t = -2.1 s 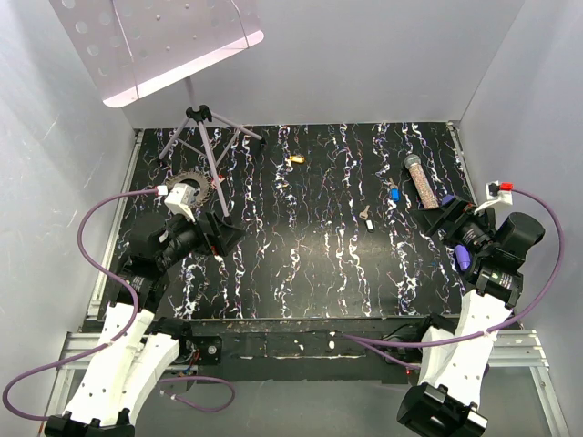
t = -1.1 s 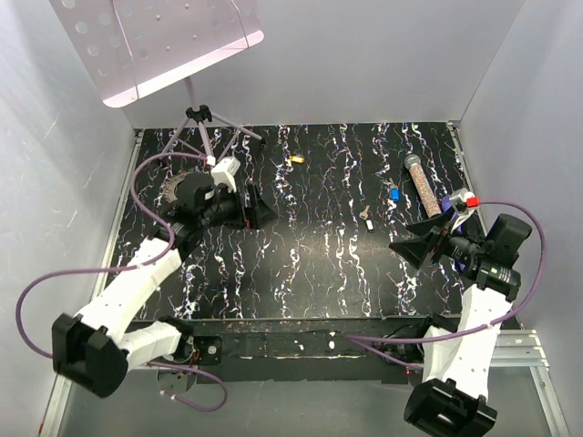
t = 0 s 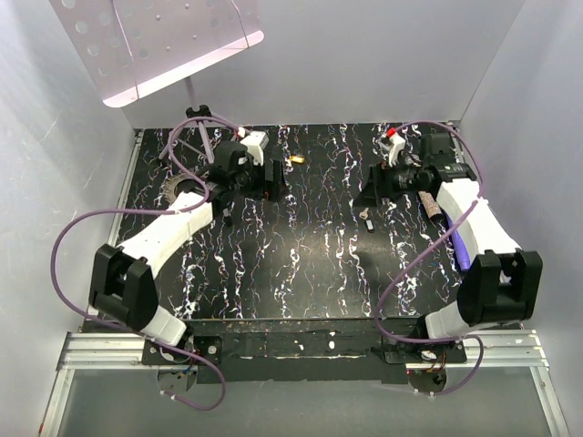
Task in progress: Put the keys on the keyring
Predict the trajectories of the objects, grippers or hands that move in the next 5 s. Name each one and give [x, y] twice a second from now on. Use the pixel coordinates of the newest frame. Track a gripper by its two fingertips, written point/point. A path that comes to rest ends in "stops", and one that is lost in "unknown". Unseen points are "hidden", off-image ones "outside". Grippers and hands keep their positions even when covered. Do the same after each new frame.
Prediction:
key with yellow tag: [296, 159] [296, 159] [296, 159] hidden [296, 159] [294, 164] [293, 166] [294, 182] [297, 197] stops
robot's left gripper: [259, 186]/[287, 190] [280, 172]/[300, 172] [290, 156]/[306, 155] [297, 159]/[308, 157] [302, 148]/[309, 146] [297, 155]/[302, 152] [296, 158]/[301, 156] [298, 173]/[303, 171] [305, 196]/[310, 195] [288, 186]/[297, 187] [256, 204]/[279, 210]
robot's right gripper: [354, 202]/[369, 195] [367, 212]/[382, 205] [387, 206]/[403, 204] [388, 206]/[403, 205] [388, 206]/[403, 206] [388, 206]/[403, 206] [389, 206]/[403, 206] [389, 206]/[404, 205] [391, 206]/[405, 205] [388, 214]/[401, 209] [354, 226]/[364, 220]

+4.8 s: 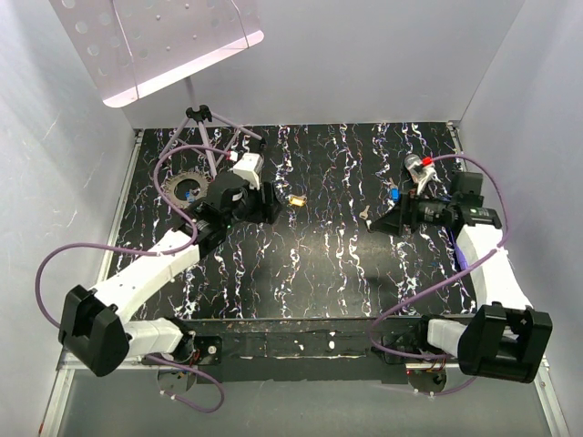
robot's left gripper: [264, 202]/[282, 205] [245, 214]/[273, 225] [246, 217]/[273, 232] [252, 228]/[278, 240] [240, 225]/[267, 239] stops
robot's right gripper: [369, 224]/[380, 217] [327, 217]/[342, 216] [336, 216]/[347, 204] [353, 225]/[365, 218] [320, 208]/[335, 213] [305, 198]/[314, 204] [305, 194]/[312, 200] [304, 199]/[310, 204] [305, 202]/[307, 204] stops

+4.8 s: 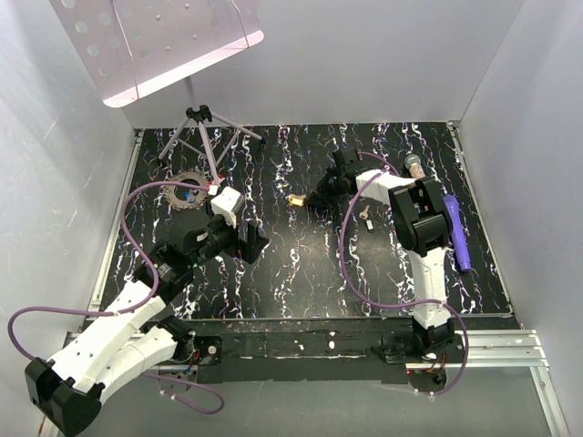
key with yellow tag: [297, 200] [319, 206] [348, 261] [364, 289] [359, 290] [356, 285] [377, 283] [388, 280] [378, 272] [356, 259] [338, 253]
robot's left gripper: [241, 223]/[268, 238] [242, 221]/[268, 239] [273, 233]/[285, 262] [282, 245]/[289, 275] [279, 242]/[288, 273] [276, 242]/[287, 272] [274, 243]/[286, 272] [273, 241]/[285, 271] [272, 241]/[284, 271] [277, 244]/[285, 277] [305, 258]/[306, 284]
robot's right gripper: [306, 202]/[306, 202] [318, 201]/[318, 201] [353, 256]/[353, 256] [363, 285]/[363, 285] [359, 285]/[359, 285] [357, 276]/[357, 276] [378, 270]/[378, 270] [387, 273]/[387, 273] [373, 267]/[373, 267] [351, 253]/[351, 253] [339, 247]/[339, 247]

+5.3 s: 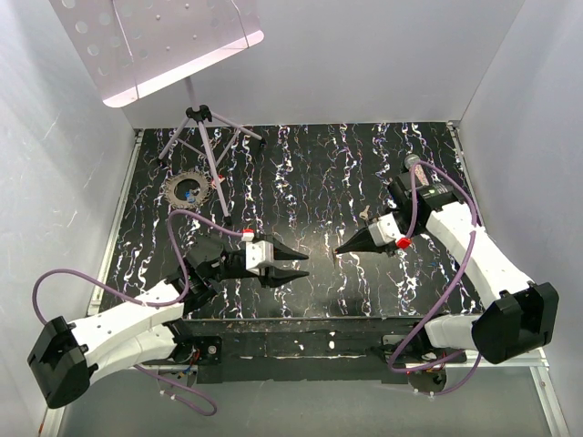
key with yellow tag: [334, 259] [327, 264] [326, 264] stops
robot's left gripper: [309, 258]/[310, 272] [320, 261]/[322, 271] [321, 255]/[323, 264] [323, 258]/[325, 266] [326, 259]/[326, 261] [324, 256]/[324, 258] [321, 260]/[321, 262] stops
robot's right gripper: [335, 251]/[335, 251] [328, 256]/[328, 256] [327, 257]/[327, 257] [326, 256]/[326, 256] [326, 257]/[326, 257] [331, 267]/[323, 251] [334, 270]/[326, 256] [332, 272]/[325, 260] [332, 268]/[325, 255] [328, 267]/[323, 257] [326, 265]/[323, 260]

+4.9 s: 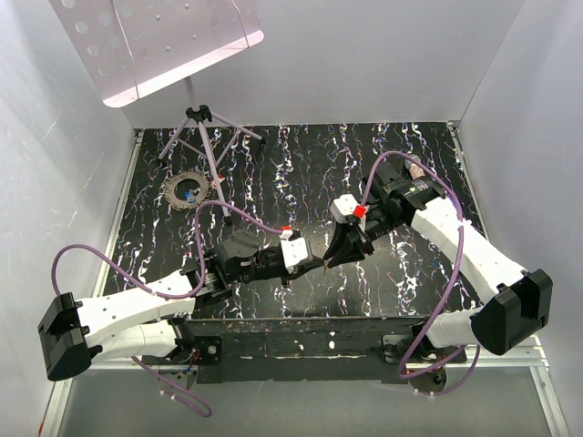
key with yellow tag: [325, 268] [325, 268] [333, 268] [359, 275] [380, 288] [373, 280] [364, 270] [360, 265] stops
robot's left gripper: [324, 261]/[324, 263] [323, 261]/[324, 262] [321, 255]/[324, 265] [278, 231]/[296, 269] [262, 239]/[282, 275] [261, 239]/[281, 275] [262, 239]/[281, 275] [263, 240]/[282, 275] [263, 239]/[282, 275] [262, 239]/[282, 274] [252, 235]/[279, 260]
robot's right gripper: [326, 265]/[323, 260] [324, 263]/[324, 262] [324, 260]/[324, 260] [356, 264]/[356, 264] [384, 287]/[384, 287] [370, 268]/[370, 268] [358, 261]/[358, 261] [355, 256]/[355, 256] [354, 256]/[355, 255] [360, 246]/[363, 244] [370, 223]/[372, 220]

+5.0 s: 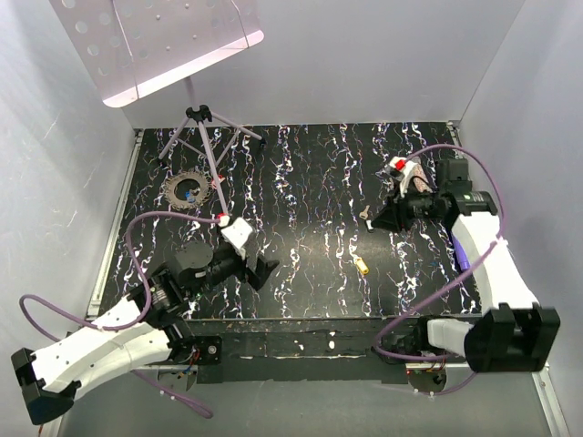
robot's left gripper: [252, 235]/[278, 260] [197, 216]/[227, 213] [174, 208]/[195, 193] [171, 200]/[179, 193] [170, 201]/[175, 197] [166, 201]/[172, 198] [168, 201]/[174, 198] stops
robot's right gripper: [370, 223]/[373, 219] [365, 233]/[369, 219] [370, 236]/[375, 221] stops

